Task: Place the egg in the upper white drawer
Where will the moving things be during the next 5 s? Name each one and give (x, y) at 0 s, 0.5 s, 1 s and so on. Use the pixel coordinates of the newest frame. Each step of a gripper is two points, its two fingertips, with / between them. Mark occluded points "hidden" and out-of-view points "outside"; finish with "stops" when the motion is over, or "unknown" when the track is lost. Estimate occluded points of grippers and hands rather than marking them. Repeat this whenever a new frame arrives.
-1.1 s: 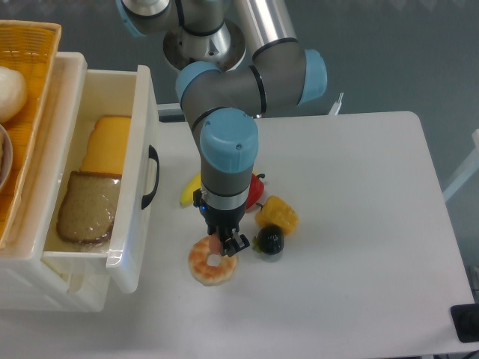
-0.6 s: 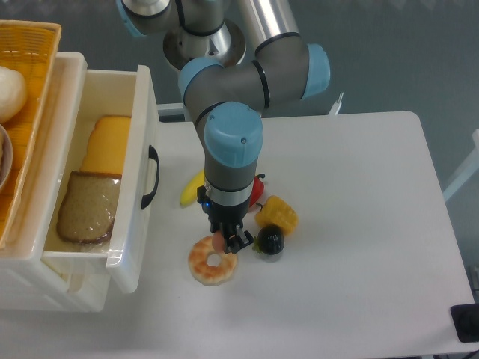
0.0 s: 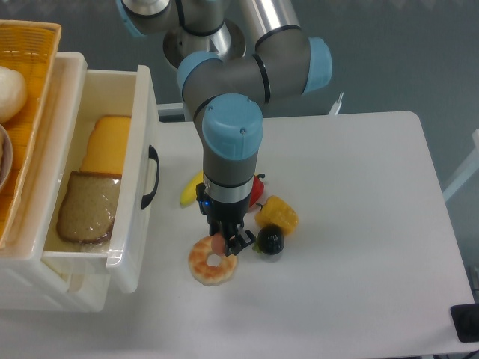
brown egg: (221, 242) (214, 231) (192, 212) (163, 190) (134, 169) (107, 157) (94, 152) (93, 151) (91, 151) (86, 152) (85, 154)
gripper: (225, 247)/(218, 238) (223, 236)/(214, 228) (204, 213)/(194, 205) (178, 185)/(167, 177) (141, 172)/(132, 163) (110, 163)/(103, 153) (95, 157)/(89, 147) (98, 157)/(91, 147) (97, 157)/(91, 146) (89, 157)/(83, 146) (89, 160)/(83, 147)

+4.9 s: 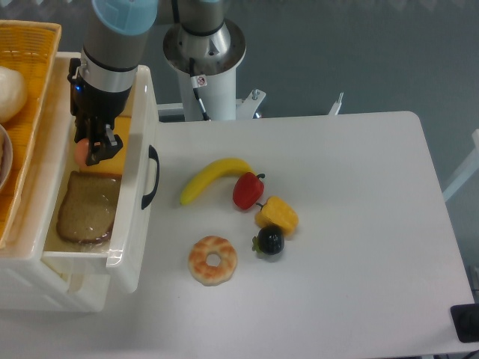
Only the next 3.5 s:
brown egg: (85, 153) (85, 155) (84, 155) (98, 151) (130, 134) (132, 114) stops
gripper: (88, 159)/(82, 146) (91, 163)/(82, 147) (91, 163)/(82, 145) (89, 165)/(77, 142) (90, 164)/(76, 136) (104, 163)/(87, 133) (157, 159)/(128, 125) (210, 157)/(173, 129)

